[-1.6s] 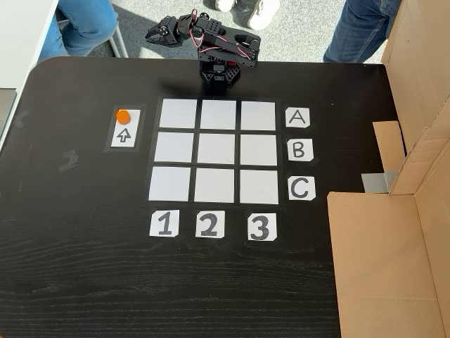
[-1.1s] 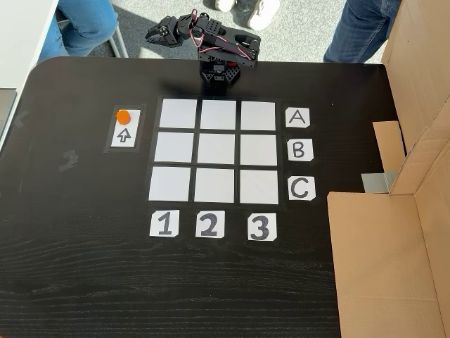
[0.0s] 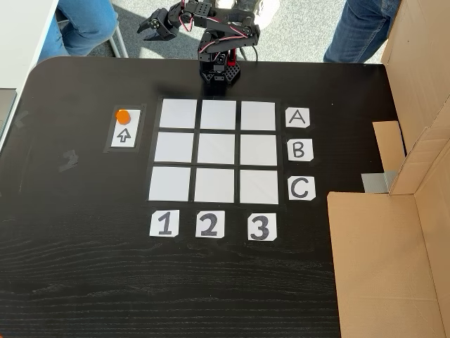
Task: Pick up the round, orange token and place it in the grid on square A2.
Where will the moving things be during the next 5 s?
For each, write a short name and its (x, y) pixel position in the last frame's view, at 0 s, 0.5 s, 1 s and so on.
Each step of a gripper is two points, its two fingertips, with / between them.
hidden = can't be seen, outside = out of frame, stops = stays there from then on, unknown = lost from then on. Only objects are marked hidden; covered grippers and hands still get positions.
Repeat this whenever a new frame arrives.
round orange token: (123, 117) (123, 117) (123, 117) (123, 117) (123, 117) (123, 117) (123, 117) (125, 115) (127, 113) (127, 111) (132, 95)
gripper: (142, 38)/(139, 35) (133, 32)/(119, 23) (123, 39)/(102, 34) (119, 54)/(94, 53) (116, 65)/(91, 67) (115, 81)/(91, 86) (125, 98)/(103, 108) (134, 109)/(115, 122) (134, 112)/(119, 124) (134, 112)/(128, 116) (117, 92)/(111, 95)

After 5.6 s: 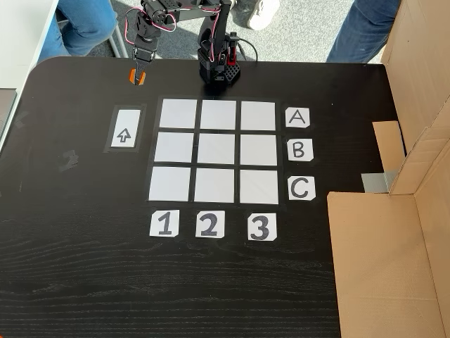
round orange token: (137, 77) (166, 83) (194, 93) (204, 95) (206, 100) (209, 105) stops
gripper: (138, 78)/(137, 83) (169, 82)/(173, 87) (192, 94)/(198, 98) (202, 96)/(209, 99) (203, 102)/(210, 105) (206, 105)/(213, 108) (206, 105)/(216, 109) (203, 113)/(213, 118) (183, 120)/(190, 125) (130, 81)/(129, 82) (100, 5)/outside

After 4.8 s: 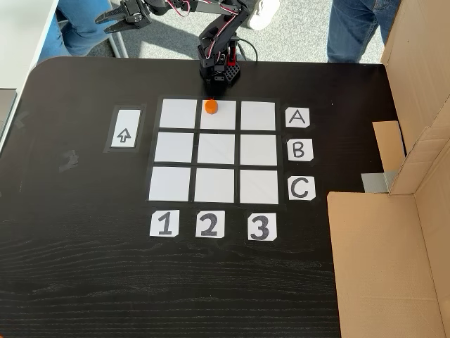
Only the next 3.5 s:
gripper: (103, 31)/(96, 25) outside (132, 21)/(132, 20) (139, 34)/(139, 34) (142, 37)/(142, 37) stops

